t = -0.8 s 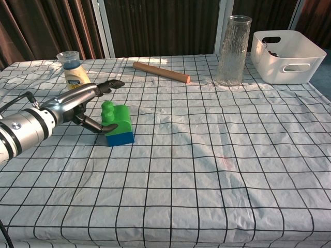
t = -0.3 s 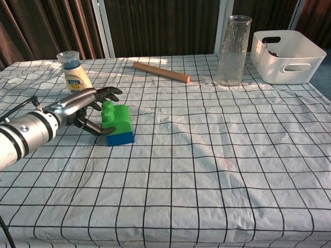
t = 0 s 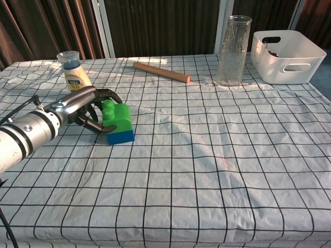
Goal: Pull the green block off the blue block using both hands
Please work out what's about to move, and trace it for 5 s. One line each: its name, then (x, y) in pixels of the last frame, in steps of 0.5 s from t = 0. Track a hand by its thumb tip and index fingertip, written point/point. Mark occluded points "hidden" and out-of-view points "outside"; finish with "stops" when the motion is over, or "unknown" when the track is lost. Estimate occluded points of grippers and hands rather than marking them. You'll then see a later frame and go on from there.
green toy block: (116, 118) (113, 97) (118, 95) (123, 92) (128, 90) (132, 89) (134, 91) (130, 82) (116, 67) (74, 112) (88, 141)
blue toy block: (119, 129) (120, 109) (130, 107) (135, 105) (140, 103) (144, 102) (146, 104) (149, 100) (158, 96) (237, 103) (252, 114)
left robot hand: (117, 126)/(123, 103) (113, 105)/(116, 79) (117, 103)/(123, 73) (122, 100)/(128, 70) (127, 98)/(133, 69) (131, 97)/(138, 68) (133, 100)/(140, 70) (130, 91)/(136, 62) (116, 76)/(122, 47) (73, 120)/(79, 95) (80, 139)/(86, 106)
right robot hand: outside outside (320, 80)/(292, 30) (239, 97)/(217, 54) (181, 108)/(164, 72) (158, 114)/(153, 80) (152, 113)/(152, 81) (153, 108)/(154, 76) (165, 105)/(161, 74) (242, 111)/(230, 86) (262, 118)/(243, 87)

